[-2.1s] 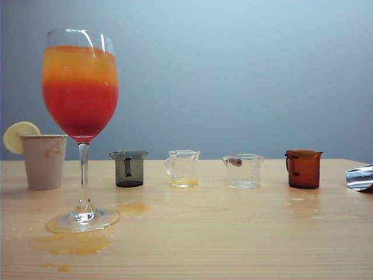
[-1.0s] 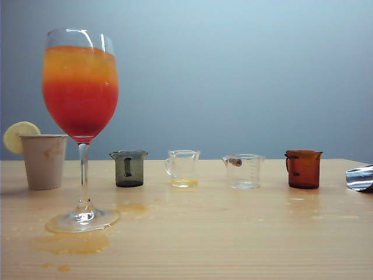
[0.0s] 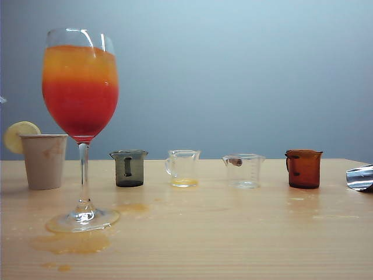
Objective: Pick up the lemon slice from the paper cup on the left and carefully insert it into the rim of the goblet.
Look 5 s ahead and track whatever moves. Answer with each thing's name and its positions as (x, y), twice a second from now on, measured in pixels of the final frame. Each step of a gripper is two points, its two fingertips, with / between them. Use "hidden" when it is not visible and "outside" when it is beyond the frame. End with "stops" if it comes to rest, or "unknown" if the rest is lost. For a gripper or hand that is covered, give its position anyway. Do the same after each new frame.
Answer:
lemon slice: (22, 138) (22, 138) (22, 138) (22, 138) (22, 138) (24, 138) (28, 119) (36, 71) (47, 5) (53, 0) (54, 1)
robot's left gripper: outside/(0, 105) outside/(5, 126) outside/(16, 127) (22, 127)/(39, 121) (23, 129)/(37, 124) (29, 128)/(36, 124) (34, 120)/(36, 120) (41, 57)/(42, 56) outside outside outside
robot's right gripper: outside (307, 1)/(307, 1) outside (309, 11)/(309, 11) (309, 14)/(309, 14) (311, 15)/(311, 15) (311, 13)/(311, 13) (305, 2)/(305, 2) outside outside outside

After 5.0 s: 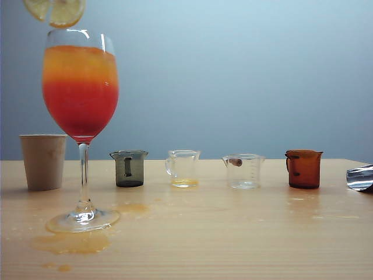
lemon slice: (54, 1) (54, 2) (53, 8) (53, 14) (53, 20) (55, 21) (51, 34) stops
robot's left gripper: outside outside outside outside (70, 7)/(70, 4) (73, 4)/(73, 2) (71, 21)/(71, 18) (71, 20)/(72, 18) (71, 23)/(71, 20) (71, 26)/(72, 14) (72, 23)/(73, 4)

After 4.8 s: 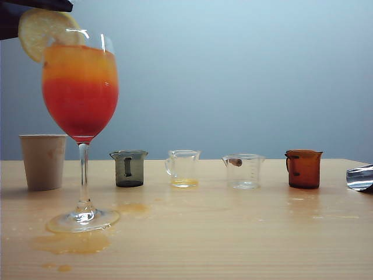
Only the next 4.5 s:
robot's left gripper: (71, 26)/(72, 7) outside outside outside outside outside outside outside outside outside

